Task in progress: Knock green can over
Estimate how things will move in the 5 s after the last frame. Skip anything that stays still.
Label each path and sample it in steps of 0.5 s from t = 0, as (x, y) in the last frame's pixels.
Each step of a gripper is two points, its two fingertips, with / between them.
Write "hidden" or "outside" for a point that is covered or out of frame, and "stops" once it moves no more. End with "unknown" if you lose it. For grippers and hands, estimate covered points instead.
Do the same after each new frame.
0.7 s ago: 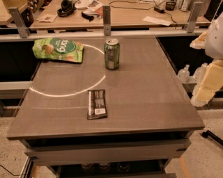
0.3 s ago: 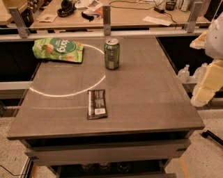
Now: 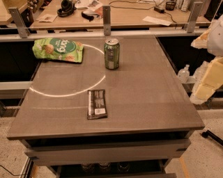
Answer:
robot gripper: (194, 101)/(192, 44) (196, 99)/(201, 53) (189, 98)/(198, 56) (177, 96)/(188, 57) (168, 94)/(182, 57) (161, 92)/(177, 57) (153, 88)/(170, 54) (145, 82)/(156, 47) (136, 76)/(143, 44) (127, 72)/(133, 43) (121, 69)/(129, 42)

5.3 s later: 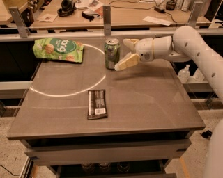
green soda can: (112, 54) (112, 54) (112, 54) (111, 55) (111, 53) (114, 44) (117, 41) (119, 42) (121, 43) (126, 49) (128, 56)
robot gripper: (116, 68)/(124, 41) (110, 67)/(118, 41) (106, 66)/(114, 43) (104, 63)/(110, 46) (105, 59)/(110, 44) (108, 52)/(113, 34) (113, 51)/(114, 31) (118, 54)/(113, 33) (124, 56)/(113, 34) (130, 61)/(115, 43) (135, 65)/(118, 51)

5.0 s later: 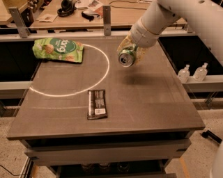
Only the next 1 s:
green soda can: (128, 56) (130, 63) (131, 66)
robot gripper: (135, 65)/(118, 51) (137, 70)/(119, 59) (139, 72)/(121, 62)

